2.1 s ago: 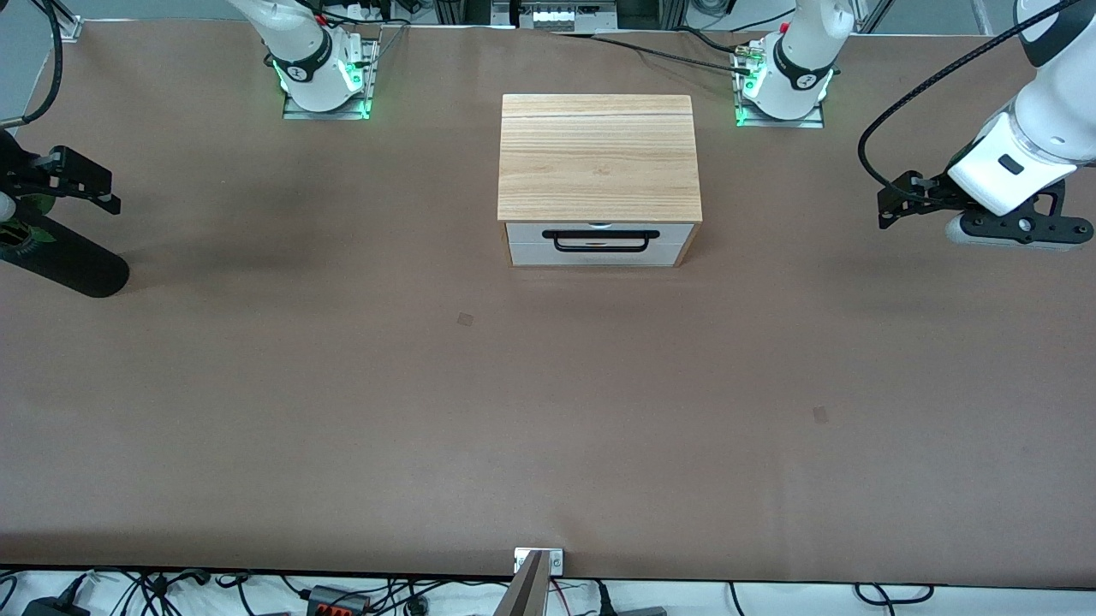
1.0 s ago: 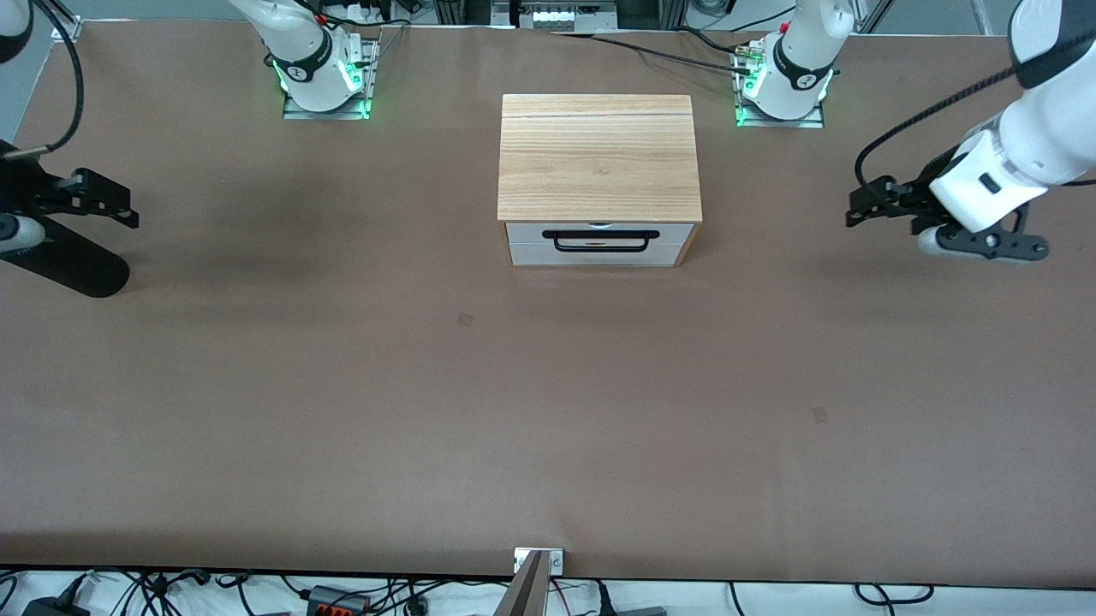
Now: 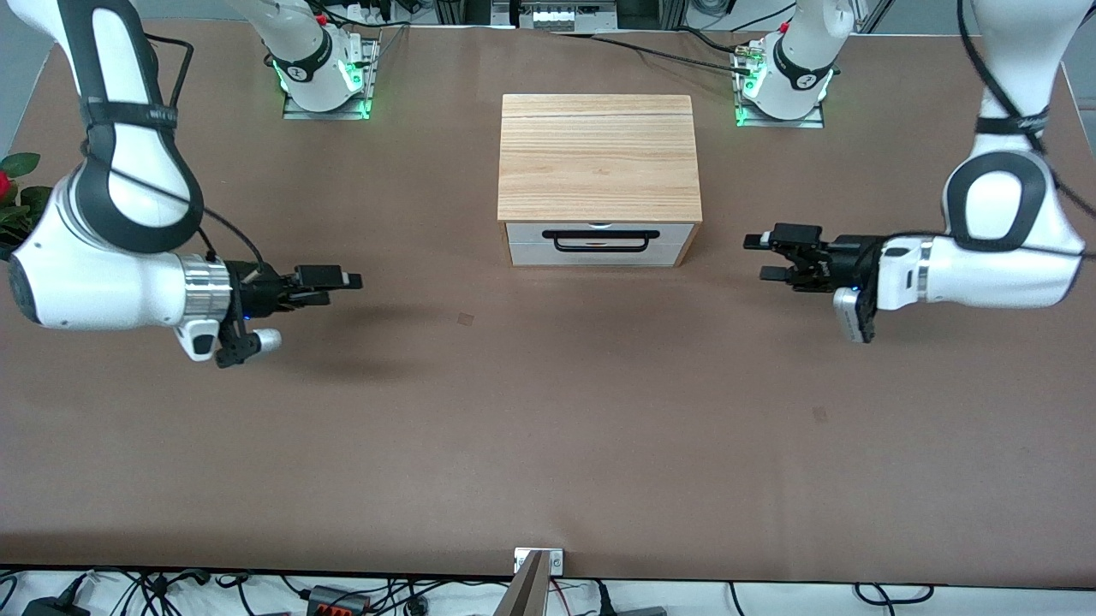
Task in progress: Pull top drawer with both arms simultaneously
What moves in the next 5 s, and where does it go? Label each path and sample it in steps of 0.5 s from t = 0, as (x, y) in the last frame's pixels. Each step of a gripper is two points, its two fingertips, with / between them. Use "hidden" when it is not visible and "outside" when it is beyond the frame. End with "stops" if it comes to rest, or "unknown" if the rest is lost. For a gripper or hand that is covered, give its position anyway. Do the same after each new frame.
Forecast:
robot's left gripper: (744, 242)/(758, 271) (706, 245)/(704, 266) (662, 241)/(654, 259) (642, 239)/(637, 249) (637, 240)/(636, 244) (637, 240)/(636, 244) (637, 240)/(636, 244) (638, 240)/(636, 244) (638, 240)/(636, 244) (638, 243)/(636, 247) (639, 266)/(638, 270)
robot's right gripper: (329, 298)/(359, 282) (416, 311)/(429, 290) (477, 302)/(483, 277) (533, 301)/(537, 278) (556, 285)/(562, 262) (564, 256)/(567, 237) (560, 245)/(562, 232) (561, 242)/(563, 234) (563, 243)/(563, 239) (563, 246)/(564, 242) (562, 270)/(564, 265)

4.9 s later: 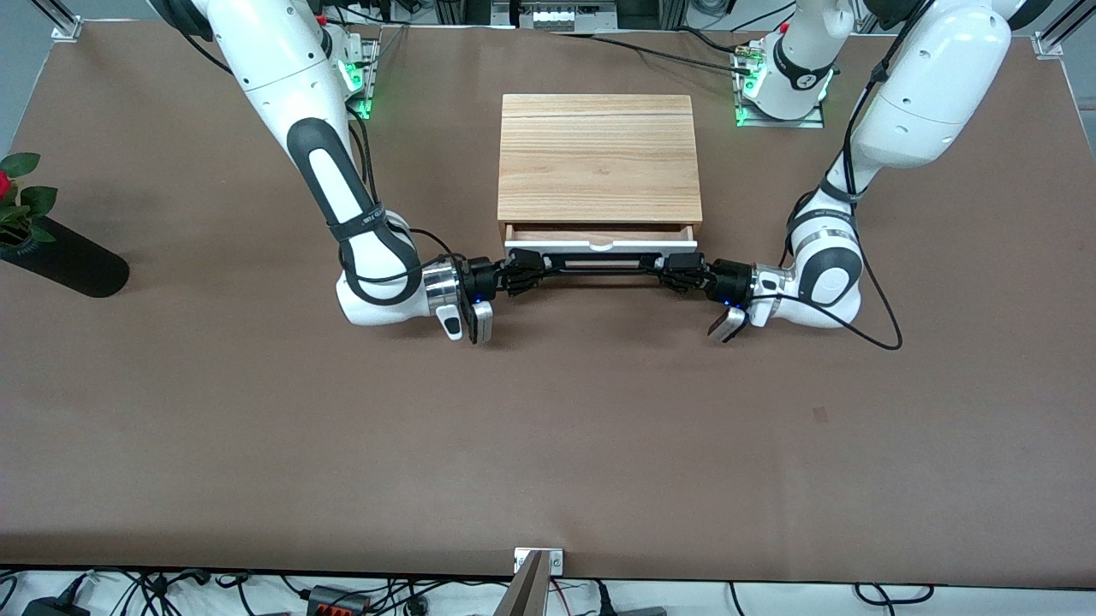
white-fronted top drawer with black handle: (599, 197) (599, 227) (599, 241) stops
robot's left gripper: (639, 263)/(638, 267) (639, 296)/(637, 299) (638, 307)/(636, 312) (643, 304)/(638, 319) (658, 309)/(654, 323) (714, 312)/(737, 329) (811, 290)/(862, 305) (891, 254)/(955, 265) (894, 266)/(958, 271) (899, 241)/(965, 245) (904, 228)/(971, 233)
robot's right gripper: (563, 267)/(564, 262) (561, 298)/(563, 294) (561, 312)/(563, 308) (554, 332)/(560, 316) (520, 340)/(531, 326) (463, 344)/(485, 330) (347, 327)/(372, 317) (231, 323)/(261, 316) (135, 297)/(184, 292) (101, 260)/(163, 263) (91, 222)/(159, 225)

